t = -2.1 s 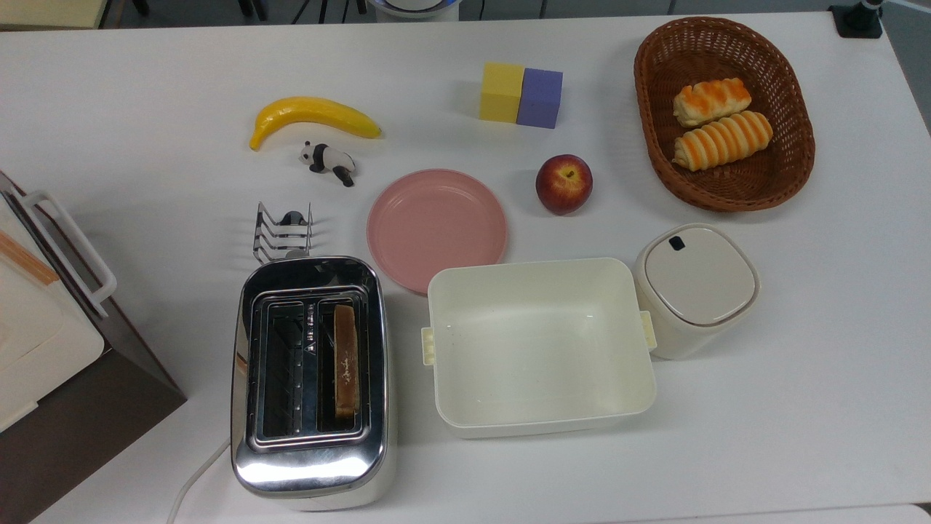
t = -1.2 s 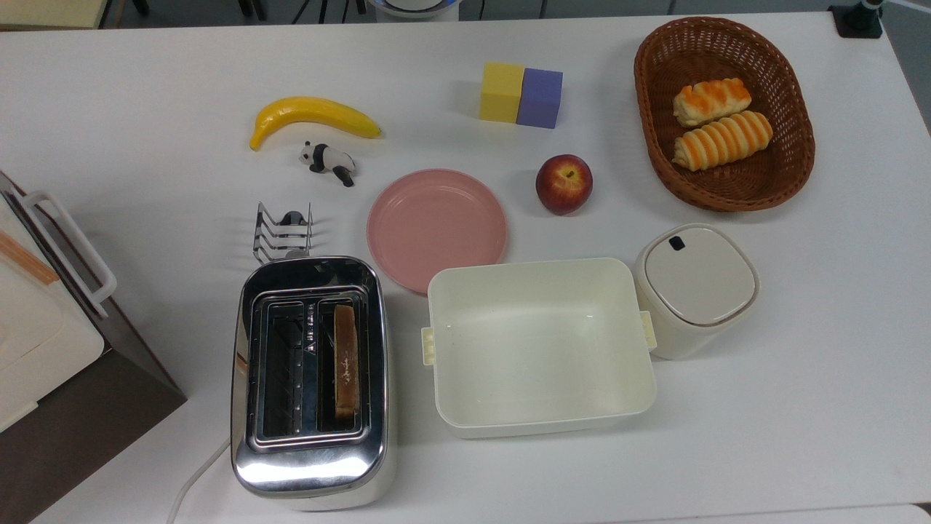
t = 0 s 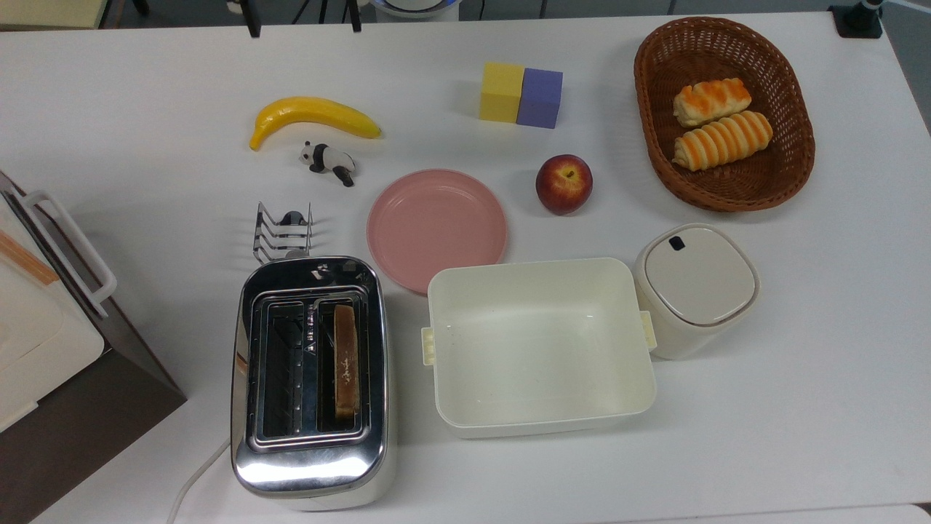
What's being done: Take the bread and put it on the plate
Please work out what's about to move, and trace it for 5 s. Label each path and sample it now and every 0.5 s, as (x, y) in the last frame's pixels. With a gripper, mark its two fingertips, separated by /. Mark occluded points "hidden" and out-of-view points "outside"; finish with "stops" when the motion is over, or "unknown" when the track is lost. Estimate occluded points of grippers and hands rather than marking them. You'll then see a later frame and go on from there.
slice of bread: (349, 364) (349, 364) (349, 364) (349, 364) (349, 364) (349, 364) (349, 364) (348, 364) (347, 365) (334, 359) (311, 319)
gripper: (260, 36)/(352, 32) (250, 156)/(340, 154) (231, 241)/(321, 239) (241, 296)/(328, 293) (265, 301)/(352, 295) (289, 305)/(375, 295) (299, 323)/(383, 313) (309, 332)/(369, 325) (333, 334)/(345, 332) (324, 322)/(334, 321) (299, 270)/(310, 270)

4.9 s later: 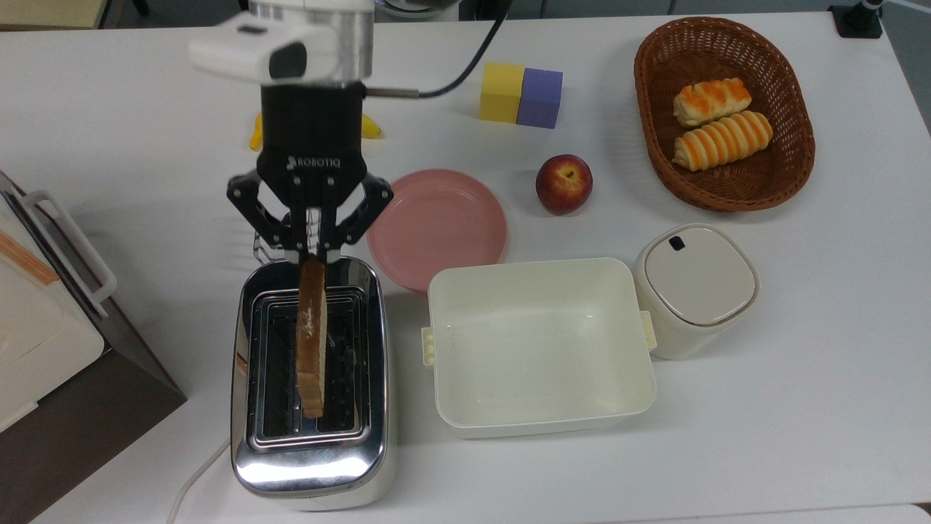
slice of bread: (313, 336) (307, 266) (361, 152) (411, 154) (401, 180) (397, 190) (403, 202) (401, 208) (446, 228) stops
gripper: (304, 286)/(315, 285) (295, 213)/(307, 213) (362, 93)/(373, 92) (412, 122)/(421, 121) (398, 157)/(406, 155) (396, 167)/(404, 165) (407, 183)/(414, 182) (404, 191)/(411, 189) (383, 193)/(427, 183) (380, 193)/(429, 182) (350, 171)/(426, 170)

